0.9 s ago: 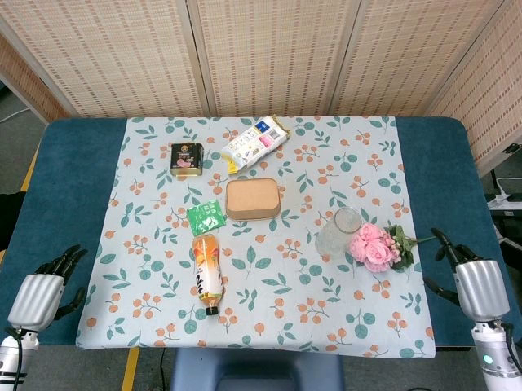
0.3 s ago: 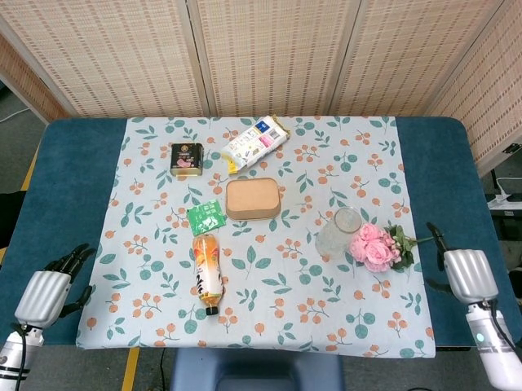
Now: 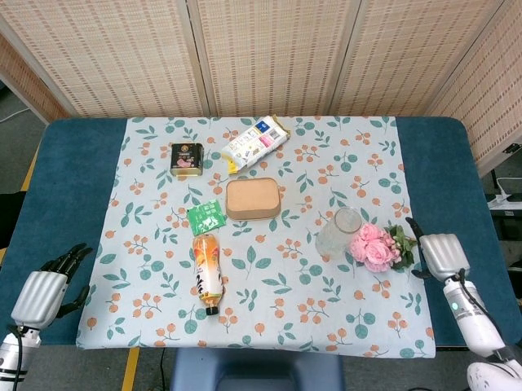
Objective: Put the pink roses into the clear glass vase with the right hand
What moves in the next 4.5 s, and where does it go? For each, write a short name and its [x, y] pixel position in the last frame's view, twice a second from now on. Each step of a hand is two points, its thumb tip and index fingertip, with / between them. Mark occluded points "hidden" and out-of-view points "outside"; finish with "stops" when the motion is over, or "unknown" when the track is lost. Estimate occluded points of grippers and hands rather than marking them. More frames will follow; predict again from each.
pink rose bouquet: [385, 247] [383, 248] [385, 251] [392, 257] [352, 236] [342, 214] [345, 219] [352, 214] [363, 210] [340, 201]
right robot hand: [412, 271]/[407, 218] [390, 267]/[384, 231] [396, 261]/[389, 233] [411, 262]/[400, 230] [370, 239]/[363, 211] [360, 219]/[353, 191] [363, 223]/[358, 196] [369, 219]/[364, 191] [375, 220]/[373, 190] [351, 229]/[359, 176]

